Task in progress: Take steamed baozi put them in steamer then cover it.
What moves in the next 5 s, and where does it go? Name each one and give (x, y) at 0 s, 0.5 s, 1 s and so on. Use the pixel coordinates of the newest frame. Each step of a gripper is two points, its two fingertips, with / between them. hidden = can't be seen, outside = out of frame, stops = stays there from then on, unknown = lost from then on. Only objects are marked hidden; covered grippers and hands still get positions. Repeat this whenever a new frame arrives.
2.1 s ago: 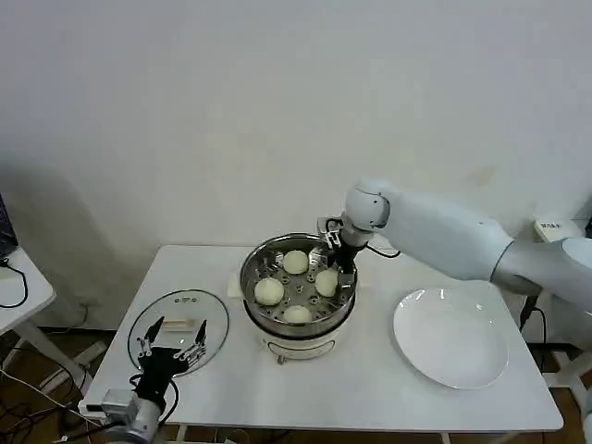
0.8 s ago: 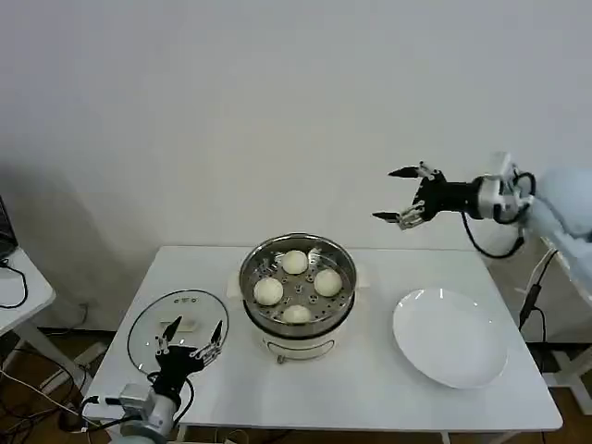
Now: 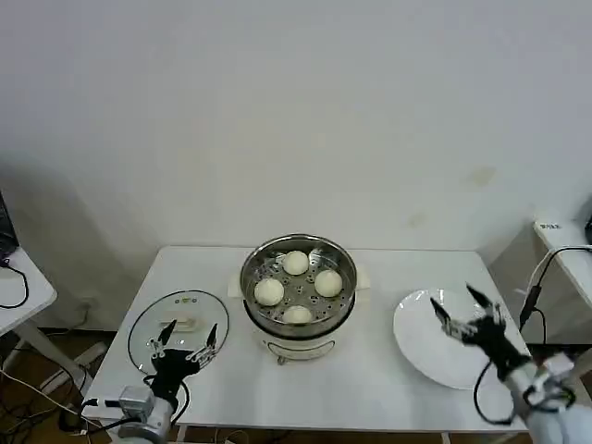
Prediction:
glass steamer lid: (179, 332) (179, 332) (179, 332) (179, 332) (179, 332) (179, 332) (179, 332) (179, 332) (177, 333) (166, 327) (147, 312)
robot's left gripper: (179, 315)/(214, 318) (171, 315)/(207, 323) (170, 315)/(189, 334) (177, 310)/(185, 329) (179, 302)/(184, 322) (180, 295)/(185, 314) (179, 292)/(183, 307) (182, 308)/(182, 308) (183, 309)/(183, 309) (170, 302)/(170, 302) (149, 291)/(149, 291)
robot's right gripper: (434, 296)/(465, 286) (433, 325)/(465, 319) (423, 320)/(456, 314) (426, 321)/(458, 316) (429, 321)/(461, 316) (434, 323)/(467, 319) (435, 325)/(468, 320) (434, 326)/(467, 321) (435, 326)/(468, 321) (436, 317)/(470, 312) (446, 302)/(480, 298)

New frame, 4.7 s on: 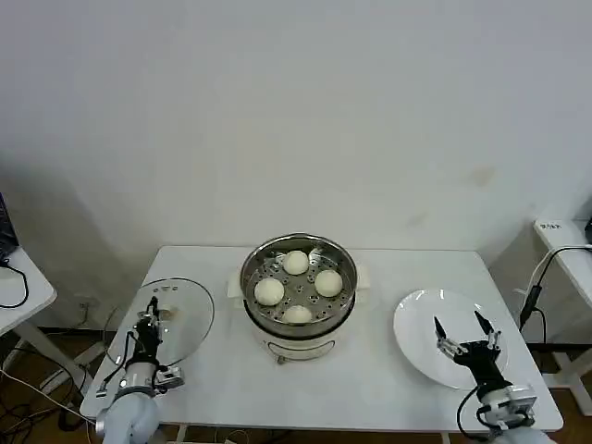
glass steamer lid: (159, 323) (139, 305) (168, 270) (234, 258) (281, 260) (294, 269) (298, 273) (298, 276) stops
robot's left gripper: (163, 298)/(163, 298) (143, 280)/(143, 280) (166, 243)/(166, 243) (237, 217)/(237, 217) (285, 233)/(285, 233) (299, 239)/(299, 239) (304, 246)/(304, 246) (306, 248)/(306, 248) (305, 248)/(305, 248) (303, 242)/(304, 256) (300, 236)/(303, 260)
robot's right gripper: (439, 311)/(473, 307) (447, 300)/(482, 297) (450, 304)/(484, 302) (439, 316)/(472, 313) (430, 323)/(462, 319) (425, 322)/(457, 319) (424, 324)/(456, 320) (423, 328)/(455, 324) stops

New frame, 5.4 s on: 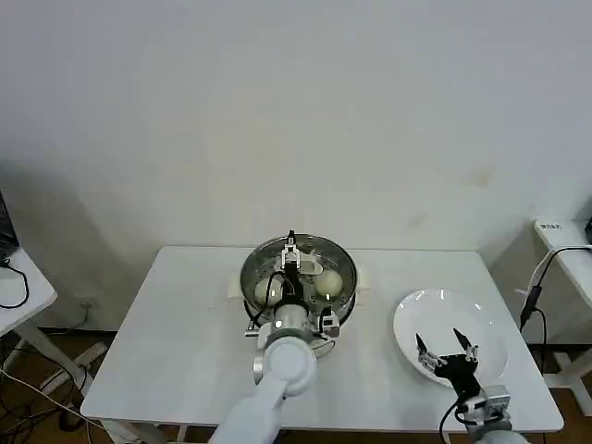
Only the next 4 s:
robot's left gripper: (298, 234)/(302, 258) (295, 244)/(300, 268) (254, 246)/(269, 270) (204, 292)/(236, 310) (185, 325)/(219, 334) (178, 340)/(212, 347) (177, 346)/(212, 353) stops
robot's right gripper: (419, 329)/(451, 325) (419, 328)/(451, 323) (414, 330)/(445, 325) (395, 334)/(426, 328) (386, 338)/(416, 331) (394, 343)/(424, 336) (397, 344)/(428, 338) (402, 345)/(433, 340) (406, 343)/(437, 338)

